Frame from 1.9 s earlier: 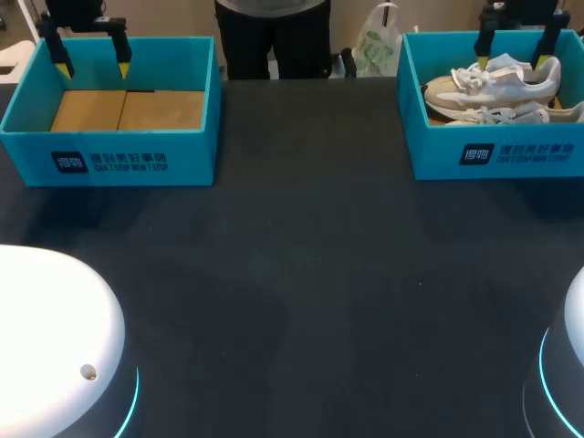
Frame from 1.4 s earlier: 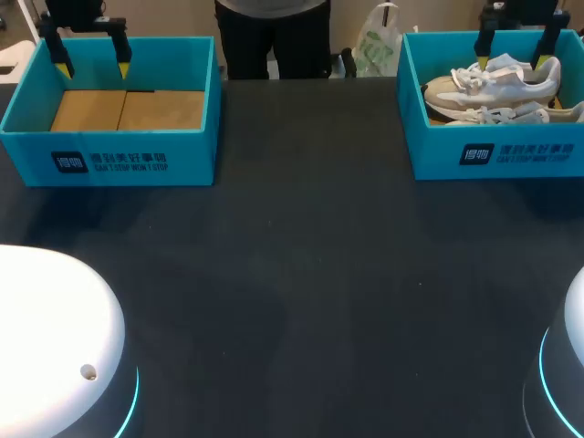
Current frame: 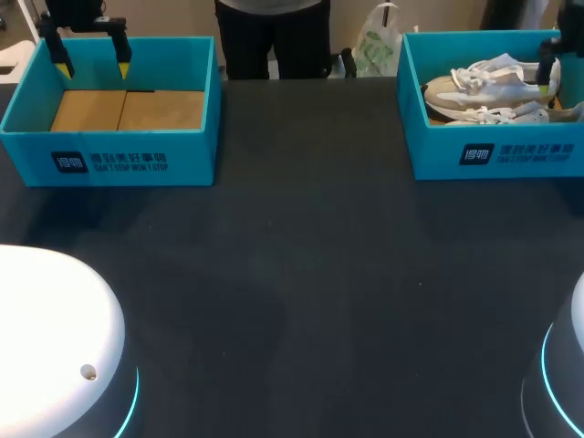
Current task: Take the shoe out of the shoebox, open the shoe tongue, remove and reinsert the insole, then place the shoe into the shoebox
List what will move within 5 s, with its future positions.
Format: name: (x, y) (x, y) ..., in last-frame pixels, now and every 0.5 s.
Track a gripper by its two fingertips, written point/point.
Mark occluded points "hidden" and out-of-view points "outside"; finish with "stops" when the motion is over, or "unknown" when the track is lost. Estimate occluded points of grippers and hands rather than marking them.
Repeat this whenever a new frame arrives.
white sneaker: (513, 130) (513, 130) (513, 130) (513, 130) (513, 130) (513, 130) (513, 130) (513, 130) (514, 123) (515, 115) (517, 104)
robot's right gripper: (545, 97)/outside (556, 101)/outside (559, 109)/outside (561, 118)/outside (557, 126)/outside (567, 129)/outside (557, 130)/outside (552, 139)/outside (562, 143)/(582, 142) (570, 138)/(578, 138) outside

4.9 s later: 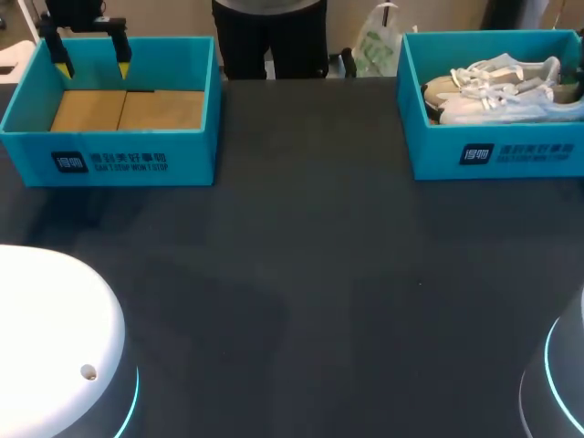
white sneaker: (516, 109) (521, 85) (526, 62) (512, 47) (476, 72) (440, 97) (403, 122) (374, 173) (347, 208) (325, 239) (297, 283)
robot's right gripper: (582, 117)/outside outside outside outside (553, 72)/(563, 72) (507, 114)/(517, 114) (502, 118)/(512, 118) (476, 160)/(486, 160) (452, 198)/(462, 199) (422, 237)/(431, 238) (391, 272)/(400, 272)

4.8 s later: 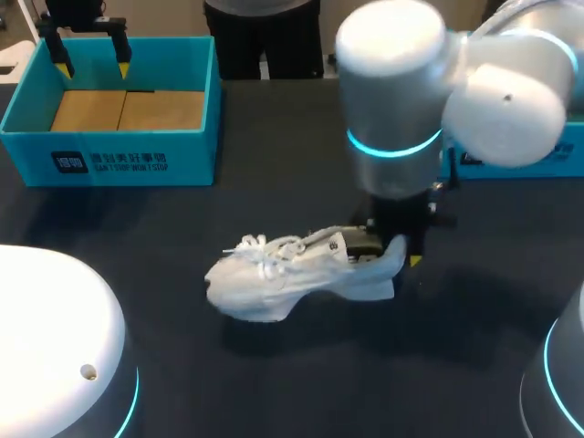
white sneaker: (302, 275) (288, 297) (285, 315) stops
robot's right gripper: (399, 262)/(408, 262) (381, 283)/(390, 284) (374, 299)/(383, 299) (372, 305)/(380, 306) (356, 307)/(385, 309) (342, 279)/(395, 279) (379, 262)/(432, 257) (399, 259)/(447, 252) (418, 266)/(454, 254) (427, 275)/(446, 250) (441, 293)/(452, 258)

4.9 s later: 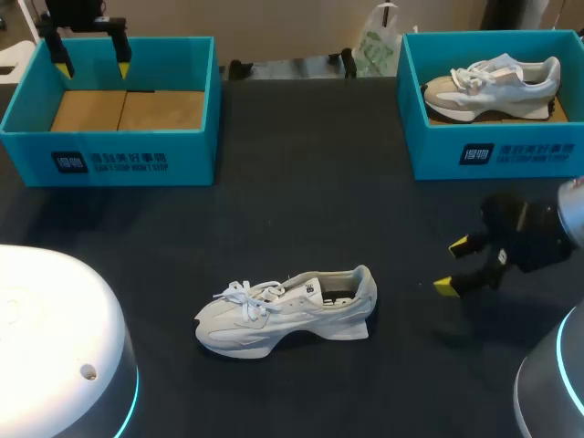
robot's right gripper: (438, 287)/(452, 256) (441, 301)/(449, 266) (444, 322)/(446, 280) (446, 324)/(447, 282) (429, 332)/(430, 289) (429, 332)/(428, 290) (421, 326)/(417, 284) (416, 321)/(410, 280) (394, 297)/(394, 259) (394, 296)/(393, 258) (405, 308)/(400, 267)

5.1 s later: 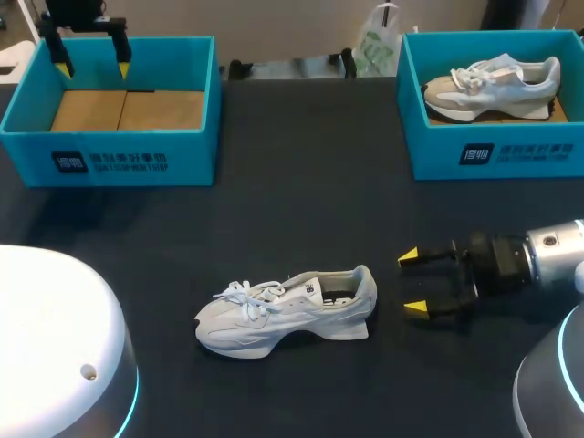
robot's right gripper: (405, 307)/(400, 267) (400, 313)/(394, 272) (392, 317)/(385, 275) (380, 319)/(372, 277) (370, 321)/(362, 279) (362, 324)/(353, 282) (355, 327)/(346, 284) (348, 325)/(338, 282) (340, 326)/(331, 285) (340, 320)/(334, 286) (344, 326)/(337, 283)

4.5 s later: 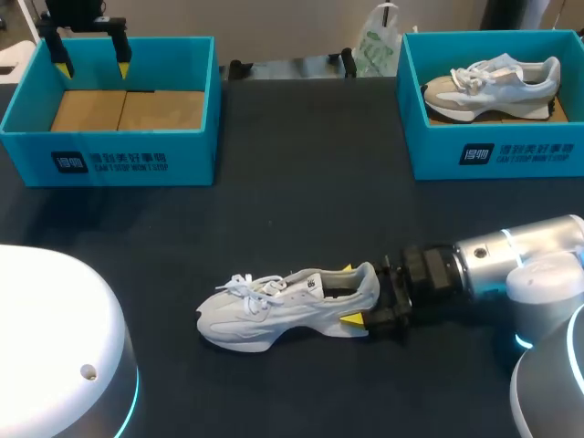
white sneaker: (288, 308) (290, 307) (291, 305) (293, 303) (301, 300) stops
robot's left gripper: (75, 76)/(122, 75) (75, 76)/(122, 75) (75, 76)/(122, 75) (75, 76)/(122, 75) (75, 76)/(122, 75) (81, 77)/(129, 76) (83, 84)/(131, 80) (93, 90)/(141, 86) (104, 99)/(152, 95) (115, 114)/(164, 109) (125, 122)/(175, 119)
robot's right gripper: (340, 320)/(334, 286) (344, 326)/(337, 283) (345, 327)/(339, 287) (348, 321)/(343, 286) (358, 318)/(353, 283) stops

